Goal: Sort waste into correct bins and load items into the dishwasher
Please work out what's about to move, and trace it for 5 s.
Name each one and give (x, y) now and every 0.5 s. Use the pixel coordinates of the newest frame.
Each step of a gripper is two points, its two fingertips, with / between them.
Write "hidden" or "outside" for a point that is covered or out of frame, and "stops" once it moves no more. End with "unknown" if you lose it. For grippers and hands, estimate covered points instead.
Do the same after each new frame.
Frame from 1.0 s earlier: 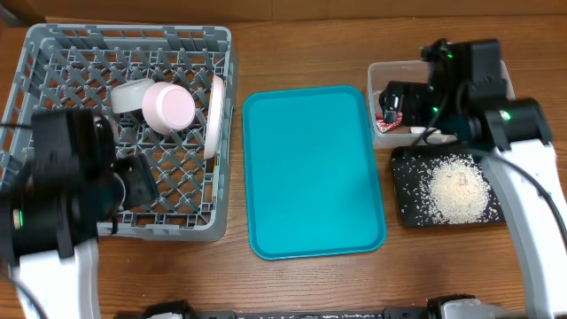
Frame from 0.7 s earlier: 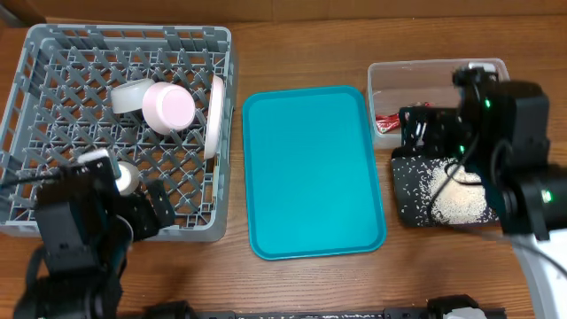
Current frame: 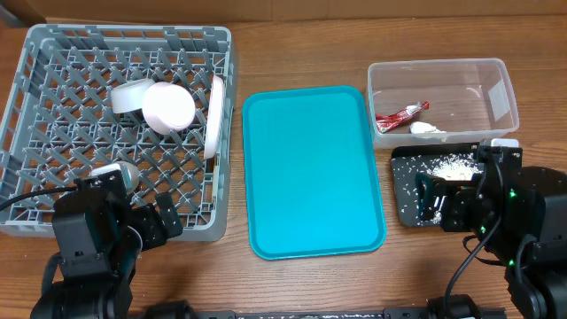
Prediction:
robot's left gripper: (116, 212)/(169, 196) (116, 212)/(169, 196) (116, 212)/(169, 196) (116, 212)/(169, 196) (116, 212)/(169, 196) (116, 212)/(169, 196) (116, 212)/(169, 196) (116, 212)/(169, 196) (119, 208)/(170, 193) (151, 202)/(196, 195) (152, 189)/(197, 184)
robot's right gripper: (417, 176)/(470, 179) (419, 172)/(472, 175) (429, 136)/(485, 137) (425, 158)/(477, 157) (436, 169)/(488, 170) (412, 179)/(462, 175) stops

